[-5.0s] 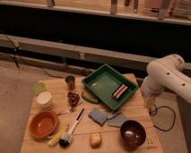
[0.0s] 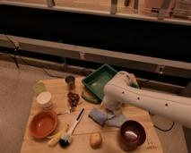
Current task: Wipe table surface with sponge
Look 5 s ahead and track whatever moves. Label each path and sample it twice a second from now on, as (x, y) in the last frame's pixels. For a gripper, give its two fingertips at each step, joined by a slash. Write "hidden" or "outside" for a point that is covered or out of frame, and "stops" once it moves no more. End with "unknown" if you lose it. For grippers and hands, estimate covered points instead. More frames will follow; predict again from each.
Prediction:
robot gripper: (115, 118)/(100, 108) (114, 118)/(97, 108) (113, 118)/(95, 108) (112, 118)/(92, 108) (111, 118)/(90, 108) (110, 118)/(87, 107) (109, 118)/(85, 107) (108, 118)/(82, 107) (108, 118)/(80, 107) (107, 120)/(82, 109) (105, 125)/(86, 113)

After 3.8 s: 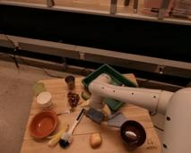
robot gripper: (108, 118)/(81, 107) (108, 118)/(80, 107) (106, 123)/(85, 111) (105, 125)/(86, 113) (105, 125)/(87, 113) stops

